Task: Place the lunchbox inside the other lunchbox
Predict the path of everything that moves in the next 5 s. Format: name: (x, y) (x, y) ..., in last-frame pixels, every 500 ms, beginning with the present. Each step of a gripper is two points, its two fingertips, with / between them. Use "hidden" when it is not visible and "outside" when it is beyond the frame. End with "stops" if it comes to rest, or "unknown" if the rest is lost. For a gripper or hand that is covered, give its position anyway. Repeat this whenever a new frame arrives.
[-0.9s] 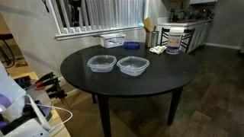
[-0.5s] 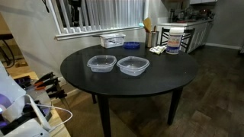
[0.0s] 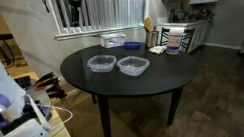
black robot gripper: (74, 26)/(77, 26) (78, 26)/(83, 26) (86, 28)/(92, 28) (90, 29)/(96, 29) (91, 30)/(97, 30) (94, 36)/(99, 36) (101, 48)/(103, 46) (107, 59)/(106, 56) (108, 63)/(107, 60) (109, 63)/(108, 61) (108, 60)/(108, 59)

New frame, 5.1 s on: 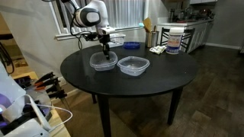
clear plastic lunchbox: (104, 61) (98, 54) (98, 49) (108, 46) (121, 45) (131, 48) (131, 52) (130, 56) (128, 57) (127, 61) (127, 61)
clear plastic lunchbox: (133, 66) (133, 66) (133, 66) (133, 66) (133, 66) (133, 66) (131, 65) (130, 64) (127, 62) stops
black robot gripper: (108, 59)/(108, 58) (103, 52)/(102, 51) (103, 50)/(102, 48) (109, 48)/(109, 47) (119, 47)/(120, 46) (125, 48)/(126, 47) (126, 51)/(127, 50) (127, 54)/(129, 53) (128, 56)/(129, 55) (110, 50)/(117, 51) (101, 47)/(107, 49)

